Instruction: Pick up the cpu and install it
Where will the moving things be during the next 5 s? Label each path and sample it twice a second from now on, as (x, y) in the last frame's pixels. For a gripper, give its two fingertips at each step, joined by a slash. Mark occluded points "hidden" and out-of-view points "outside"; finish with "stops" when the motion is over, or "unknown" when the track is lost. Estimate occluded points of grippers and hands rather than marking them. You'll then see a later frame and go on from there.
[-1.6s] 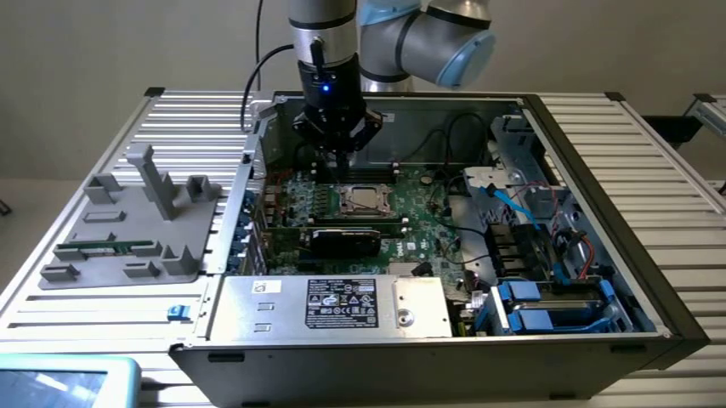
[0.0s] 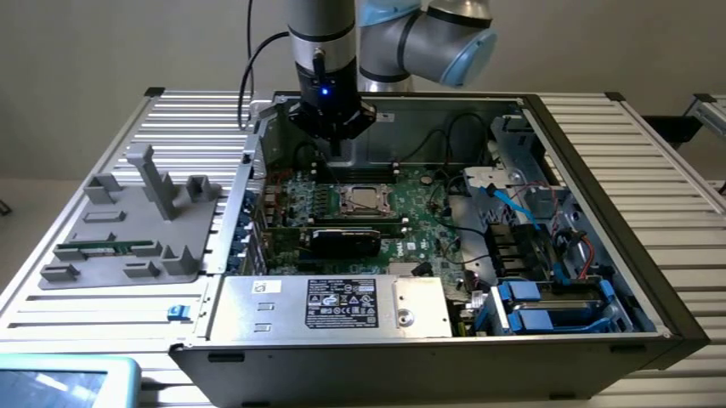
gripper: (336, 152)/(336, 152) (336, 151)/(336, 151) (332, 148)/(332, 148) (329, 145)/(329, 145) (323, 144)/(323, 144) (319, 145)/(319, 145) (315, 145)/(315, 145) (314, 147)/(314, 147) (314, 152)/(314, 152) stops

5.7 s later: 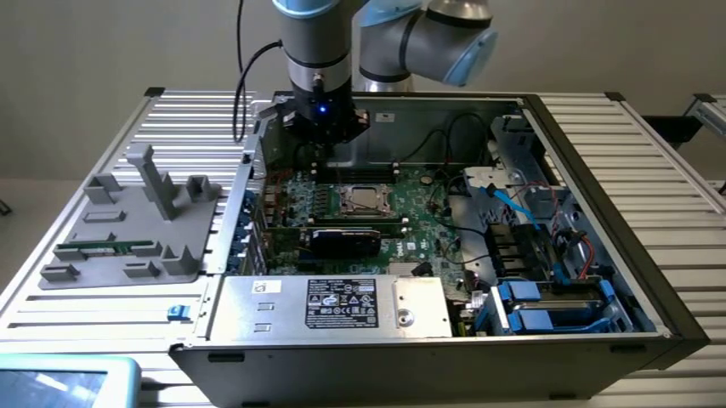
thin metal CPU socket lever: (337, 167) (342, 168) (347, 169) (352, 170) stops
gripper: (329, 153)/(329, 153) (339, 152)/(339, 152) (341, 152)/(341, 152) (341, 153)/(341, 153) (338, 154)/(338, 154) (338, 155)/(338, 155) (339, 156)/(339, 156) (339, 156)/(339, 156) (341, 158)/(341, 158) stops

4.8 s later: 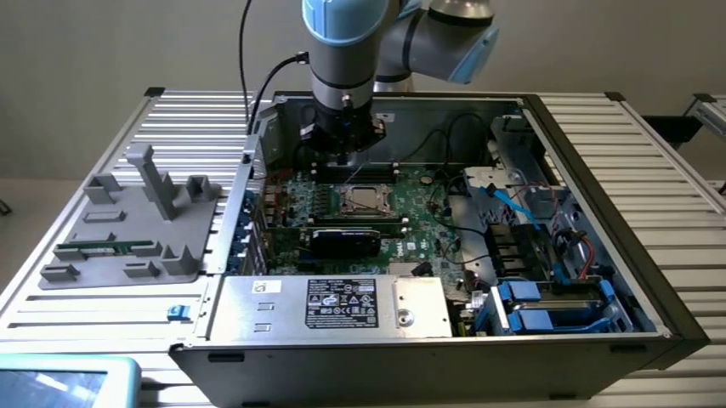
gripper: (342, 161)/(342, 161) (342, 165)/(342, 165) (342, 166)/(342, 166) (342, 168)/(342, 168) (344, 170)/(344, 170) (344, 171)/(344, 171) stops

